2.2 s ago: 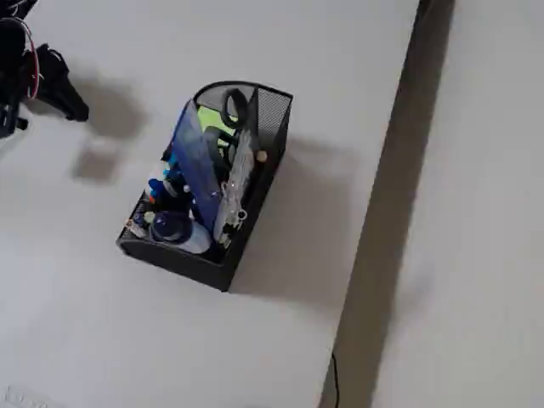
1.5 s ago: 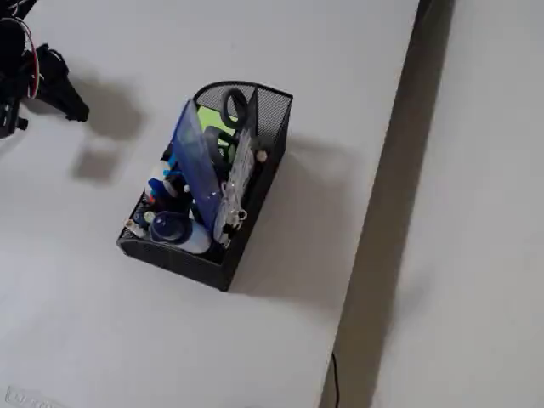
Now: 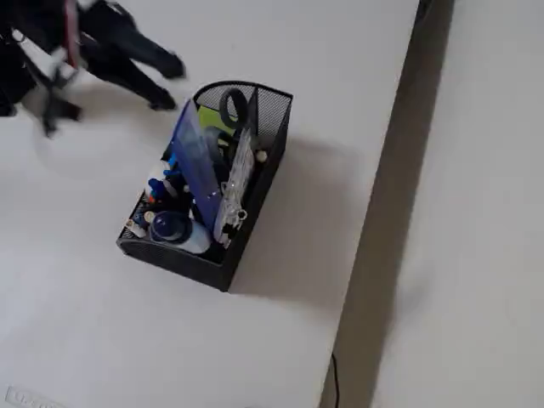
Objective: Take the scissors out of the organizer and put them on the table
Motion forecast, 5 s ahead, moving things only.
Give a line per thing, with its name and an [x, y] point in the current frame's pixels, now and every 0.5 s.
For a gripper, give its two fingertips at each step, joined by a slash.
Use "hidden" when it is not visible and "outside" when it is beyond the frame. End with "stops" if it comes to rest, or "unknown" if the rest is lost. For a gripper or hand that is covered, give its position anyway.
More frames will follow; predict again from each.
black-handled scissors: [228, 143] [229, 143] [231, 143] [227, 119] [202, 76] [146, 11] [95, 57] [44, 102] [8, 140] [38, 146] [67, 153]
black robot gripper: [173, 107]/[183, 73] [199, 124]/[207, 102] [225, 140]/[232, 131] [214, 123]/[220, 116] [202, 108]/[207, 101] outside outside outside outside outside outside

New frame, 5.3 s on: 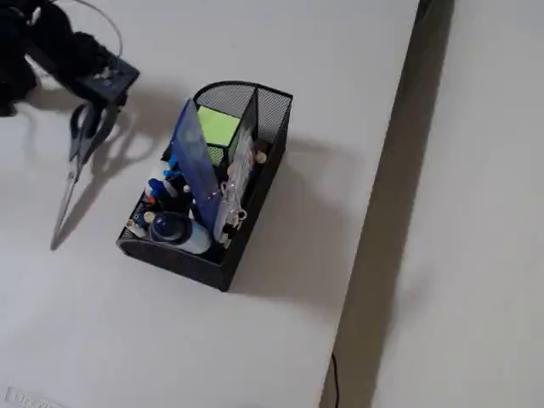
black-handled scissors: [84, 156] [93, 156] [101, 156] [103, 157] [102, 158] [102, 157] [100, 149] [99, 141] [107, 146] [121, 159] [130, 167]
black robot gripper: [105, 116]/[114, 110] [117, 117]/[126, 110] [129, 118]/[138, 111] [133, 119]/[152, 104] [135, 121]/[167, 94] [133, 119]/[178, 80] [116, 100]/[169, 48] [99, 82]/[160, 16] [82, 80]/[130, 10] [66, 88]/[87, 21] [60, 102]/[68, 48]

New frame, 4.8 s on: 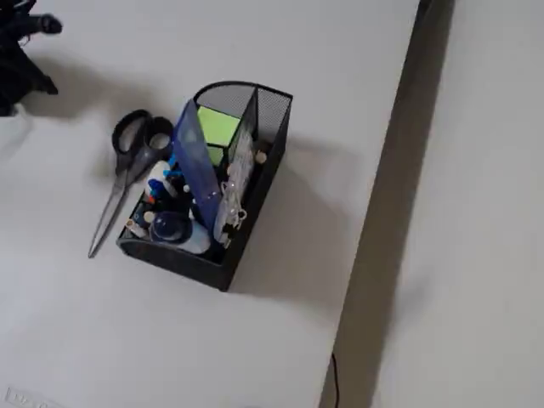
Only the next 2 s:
black robot gripper: [56, 93]/[61, 27] [65, 116]/[79, 80] [58, 124]/[66, 107] [57, 125]/[63, 117] [61, 122]/[66, 116]

